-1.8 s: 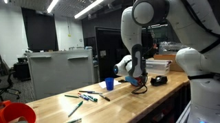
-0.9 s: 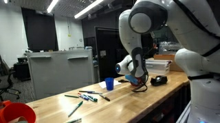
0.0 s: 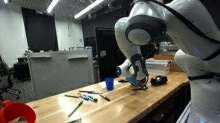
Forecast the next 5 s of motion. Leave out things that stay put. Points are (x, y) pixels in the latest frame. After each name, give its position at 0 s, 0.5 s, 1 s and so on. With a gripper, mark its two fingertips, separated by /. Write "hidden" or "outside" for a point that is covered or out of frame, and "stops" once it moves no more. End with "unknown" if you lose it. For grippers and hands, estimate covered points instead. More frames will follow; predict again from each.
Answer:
gripper: (146, 74)/(139, 71) (146, 73)/(139, 71) (147, 73)/(140, 70) (147, 72)/(140, 69) (146, 72)/(140, 69) (146, 73)/(140, 70) (146, 74)/(140, 71) (147, 74)/(140, 71) (146, 73)/(141, 71) (146, 73)/(141, 71) (149, 72)/(144, 70)

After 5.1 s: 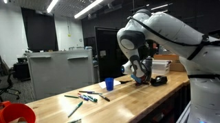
gray water bottle: (148, 69) (149, 68) (150, 66) (150, 63) (149, 62) (147, 62) (144, 62) (141, 63) (139, 66) (135, 70) (130, 72)
gripper: (150, 72)/(145, 70) (151, 72)/(146, 70) (151, 71)/(146, 69) (152, 67)/(147, 64) (151, 65)/(147, 62) (150, 65)/(145, 62) (147, 65)/(142, 61) (145, 65)/(140, 61) (142, 68)/(136, 64) (139, 71)/(132, 68) (133, 73)/(126, 69)

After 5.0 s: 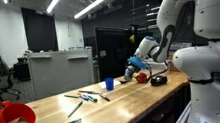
gray water bottle: (130, 72) (128, 79) (132, 88) (135, 90) (136, 90) (137, 90) (139, 90) (142, 90) stops
gripper: (133, 73)/(126, 69) (129, 79)/(122, 75) (135, 87)/(128, 84) (138, 91)/(130, 87) (138, 91)/(130, 87) (141, 90)/(131, 86) (143, 87)/(133, 83) (142, 82)/(133, 77) (148, 81)/(139, 77) (153, 81)/(144, 77) (148, 81)/(141, 79)

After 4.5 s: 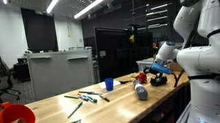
gray water bottle: (140, 90) (141, 90) (141, 90) (141, 90) (141, 90) (141, 90) (141, 90) (141, 90) (136, 90) (132, 90) (131, 90)
gripper: (153, 81)/(144, 77) (148, 81)/(141, 79) (142, 84)/(140, 83) (143, 83)/(143, 83) (147, 82)/(147, 82) (146, 84)/(146, 84) (148, 88)/(147, 88) (147, 91)/(147, 91) (139, 84)/(139, 84) (131, 79)/(131, 79) (138, 76)/(138, 76)

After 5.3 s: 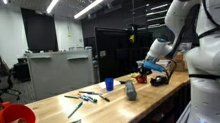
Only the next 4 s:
gray water bottle: (131, 90) (131, 90) (131, 90) (130, 90) (129, 90) (127, 90) stops
gripper: (140, 78)/(140, 78) (136, 78)/(135, 78) (135, 84)/(135, 84) (137, 87)/(137, 87) (128, 81)/(128, 81) (124, 80)/(124, 80) (130, 76)/(130, 76) (128, 78)/(128, 78) (131, 85)/(130, 85)

